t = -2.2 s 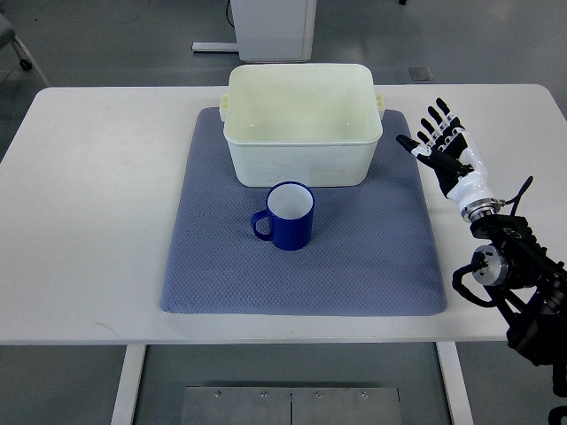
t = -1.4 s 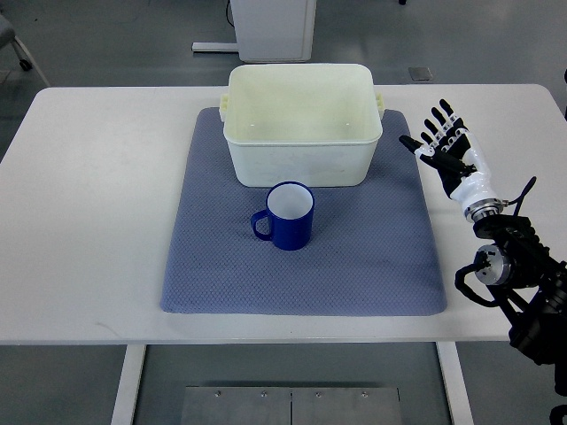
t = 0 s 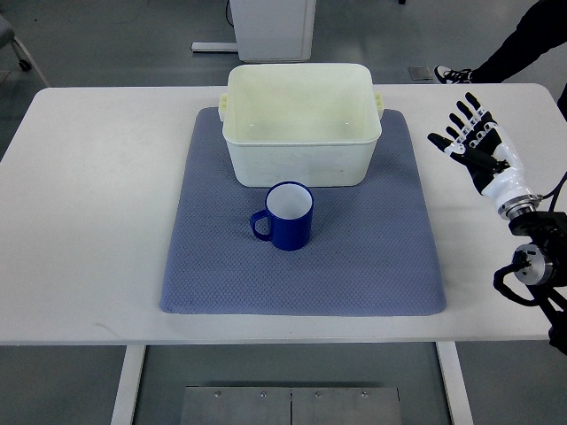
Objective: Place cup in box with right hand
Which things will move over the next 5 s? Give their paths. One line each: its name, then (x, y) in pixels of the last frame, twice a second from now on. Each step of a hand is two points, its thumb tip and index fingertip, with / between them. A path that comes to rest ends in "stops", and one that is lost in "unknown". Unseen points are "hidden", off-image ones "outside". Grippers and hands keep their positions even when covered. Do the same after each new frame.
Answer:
right robot hand: (430, 136)/(468, 94) (416, 180)/(443, 116) (388, 219)/(404, 148) (356, 226)/(369, 150) (325, 225)/(341, 150) (304, 229)/(321, 155) (293, 235)/(311, 161) (284, 233)/(305, 162) (278, 230)/(300, 166) (276, 229)/(297, 176) (274, 226)/(294, 182)

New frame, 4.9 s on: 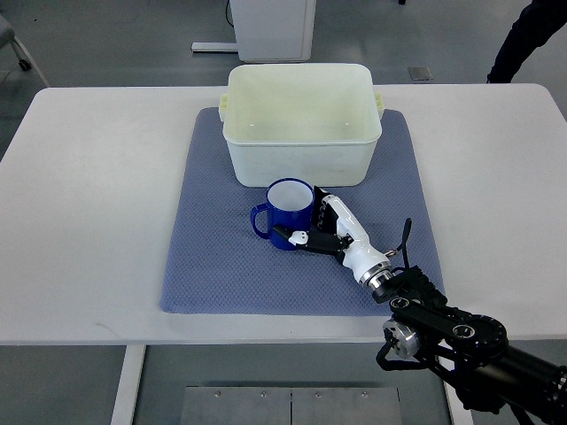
blue mug: (287, 213) (289, 210) (330, 197) (388, 184) (405, 150) (396, 103) (387, 56) (342, 40) (297, 69) (291, 82) (292, 86)
right robot hand: (274, 228)/(294, 183) (275, 221)/(295, 180) (316, 209)/(336, 166) (375, 196)/(396, 153) (391, 162)/(415, 118) (381, 116)/(408, 70) (370, 69)/(401, 22) (324, 51)/(355, 4) (281, 80)/(305, 33) (276, 95)/(299, 48) (275, 97)/(300, 50)

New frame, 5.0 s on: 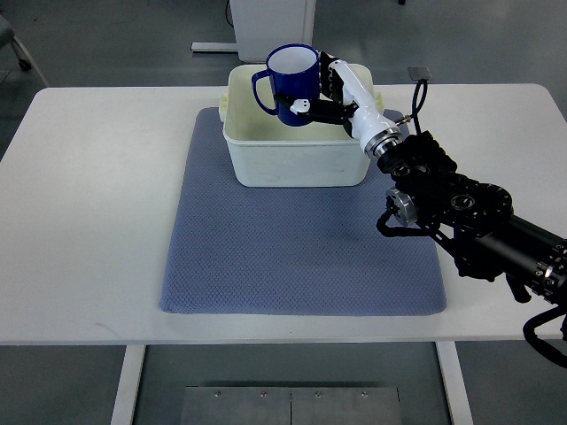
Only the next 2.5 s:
blue mug: (291, 85) (290, 125) (277, 127) stops
right robot hand: (276, 97)/(299, 50) (276, 105)/(305, 33) (294, 98)/(331, 20) (359, 90)/(401, 18) (402, 108)/(445, 55) (408, 126)/(447, 84)

